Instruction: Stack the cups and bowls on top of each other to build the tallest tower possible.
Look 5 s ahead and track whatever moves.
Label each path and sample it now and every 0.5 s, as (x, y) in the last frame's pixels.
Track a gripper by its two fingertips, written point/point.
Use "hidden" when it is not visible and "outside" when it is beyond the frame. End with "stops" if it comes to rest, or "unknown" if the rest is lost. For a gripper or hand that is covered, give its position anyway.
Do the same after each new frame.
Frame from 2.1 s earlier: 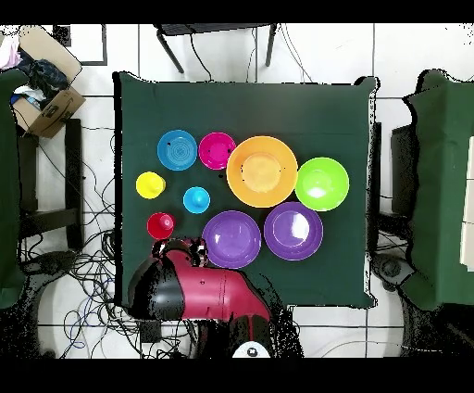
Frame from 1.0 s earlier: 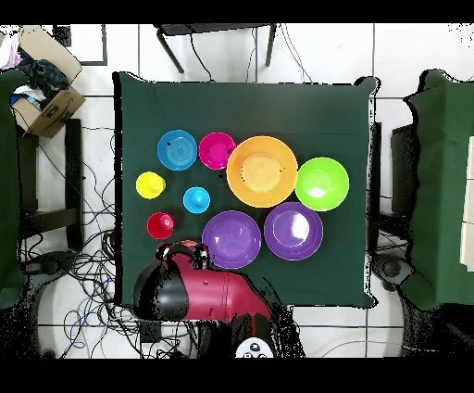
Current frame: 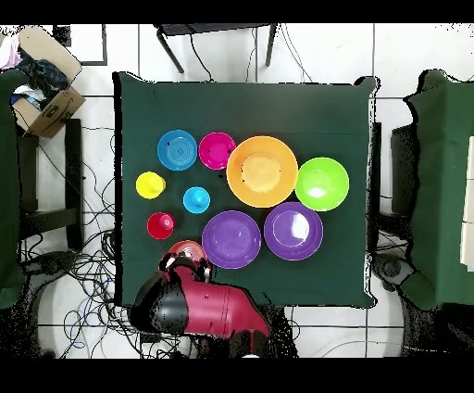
gripper: (187, 253)/(202, 258) (192, 265)/(206, 273) (199, 271)/(210, 281) (204, 284)/(215, 295) (212, 291)/(221, 302) (222, 297)/(231, 307) (225, 306)/(234, 316) (219, 316)/(229, 325) (222, 295)/(231, 304) stops

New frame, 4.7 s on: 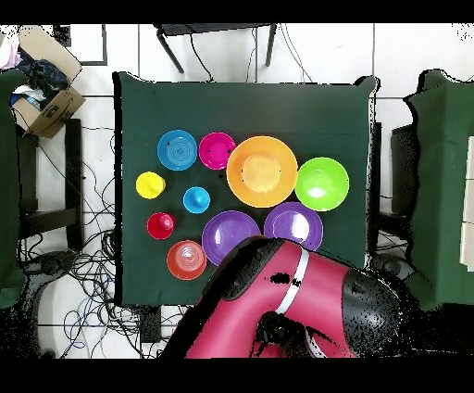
gripper: (223, 294)/(232, 303) (223, 294)/(232, 303) (223, 294)/(233, 302) (221, 300)/(231, 309) (216, 312)/(226, 321) (217, 309)/(227, 319) (219, 311)/(229, 321) (223, 311)/(233, 320) (224, 311)/(233, 320) (224, 306)/(233, 315) (224, 303)/(232, 311)

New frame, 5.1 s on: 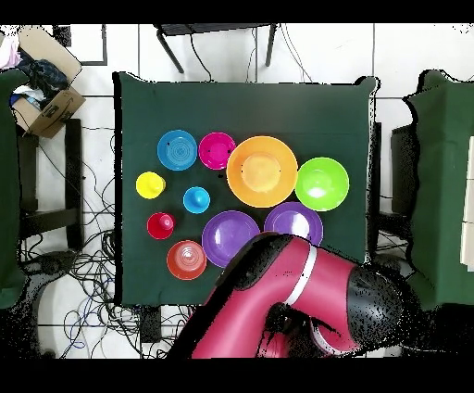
gripper: (224, 303)/(232, 311) (223, 302)/(232, 310) (223, 303)/(232, 311) (224, 308)/(233, 317) (228, 297)/(238, 306) (225, 289)/(235, 298) (218, 286)/(228, 295) (218, 283)/(228, 292) (217, 278)/(226, 287) (221, 261)/(230, 270) (222, 258)/(231, 268)

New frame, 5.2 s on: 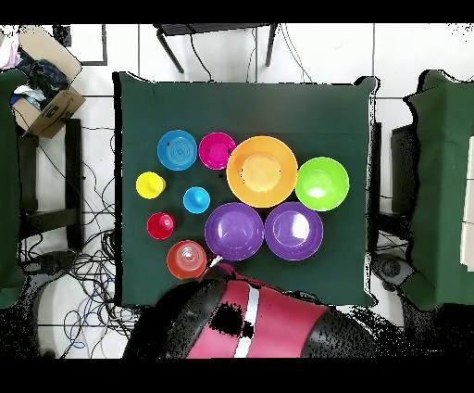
purple bowl: (234, 231) (235, 231) (234, 229) (234, 229) (234, 228) (233, 225) (233, 225) (234, 231) (232, 244) (230, 248) (231, 248)
gripper: (222, 258)/(231, 268) (223, 258)/(232, 268) (227, 257)/(236, 267) (230, 256)/(239, 266) (233, 246)/(240, 258) (239, 240)/(243, 252) (238, 242)/(242, 254) (234, 251)/(239, 263) (232, 259)/(236, 269) (234, 266)/(234, 266) (235, 266)/(235, 266)

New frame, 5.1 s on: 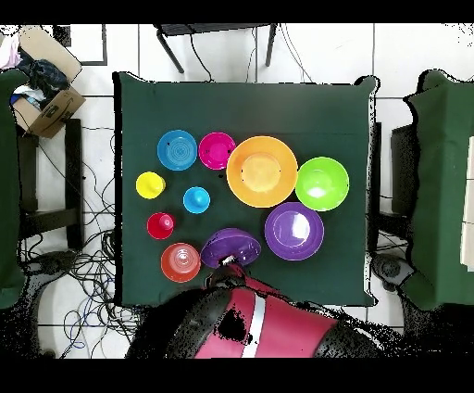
purple bowl: (231, 248) (228, 238) (227, 236) (228, 237) (229, 238) (230, 238) (229, 237) (229, 236) (229, 236) (231, 241) (232, 247)
gripper: (235, 266)/(235, 266) (234, 265)/(234, 265) (235, 260)/(235, 260) (234, 263)/(234, 263) (233, 264)/(233, 264) (232, 265)/(232, 265) (232, 263)/(234, 266) (231, 256)/(237, 268) (233, 256)/(239, 267) (234, 258)/(240, 270) (233, 260)/(239, 271)

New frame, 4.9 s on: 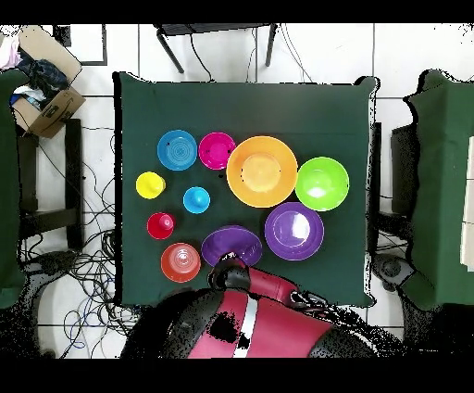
purple bowl: (232, 247) (232, 249) (231, 249) (229, 245) (227, 239) (226, 236) (224, 233) (223, 225) (221, 222) (221, 226) (221, 236)
gripper: (233, 259)/(239, 271) (233, 260)/(239, 271) (233, 260)/(239, 271) (236, 263)/(238, 268) (241, 260)/(241, 261) (243, 258)/(243, 258) (241, 256)/(241, 256) (241, 247)/(241, 247) (237, 242)/(237, 242) (234, 243)/(234, 243) (235, 254)/(235, 254)

